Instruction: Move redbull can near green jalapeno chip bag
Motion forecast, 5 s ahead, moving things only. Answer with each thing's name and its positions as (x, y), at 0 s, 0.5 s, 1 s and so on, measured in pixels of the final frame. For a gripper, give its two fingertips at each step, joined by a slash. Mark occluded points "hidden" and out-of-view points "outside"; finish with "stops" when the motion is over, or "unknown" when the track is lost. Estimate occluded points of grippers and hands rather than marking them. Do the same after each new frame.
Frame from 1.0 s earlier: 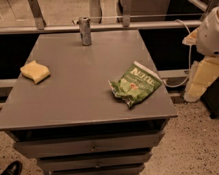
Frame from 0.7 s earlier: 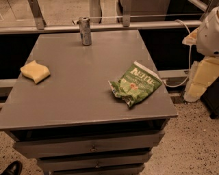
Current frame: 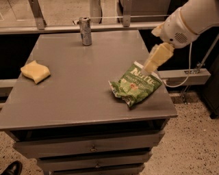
silver Red Bull can: (86, 31) (86, 31) (86, 31) (86, 31) (86, 31) (86, 31) (86, 31) (86, 31) (85, 31) (92, 32) (102, 37)
robot gripper with yellow fingers: (144, 73)/(153, 32) (128, 63)/(141, 28) (124, 62)/(139, 27) (104, 49)/(124, 23) (91, 41)/(113, 20) (82, 36)/(102, 18) (76, 33)/(94, 17) (72, 31)/(83, 20) (76, 28)/(78, 24) (83, 29)/(85, 24) (93, 33)/(96, 28)

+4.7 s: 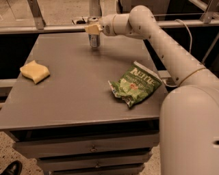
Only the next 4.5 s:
silver Red Bull can: (94, 32) (106, 39) (117, 46) (126, 51) (128, 52) (130, 54) stops
robot gripper with yellow fingers: (86, 29)/(88, 24) (97, 35)/(100, 30) (109, 42)/(113, 36) (117, 47)/(122, 41) (119, 49)/(124, 43) (120, 51)/(126, 45) (122, 57)/(135, 44) (129, 67)/(148, 46) (145, 70)/(164, 47) (156, 69)/(175, 44)

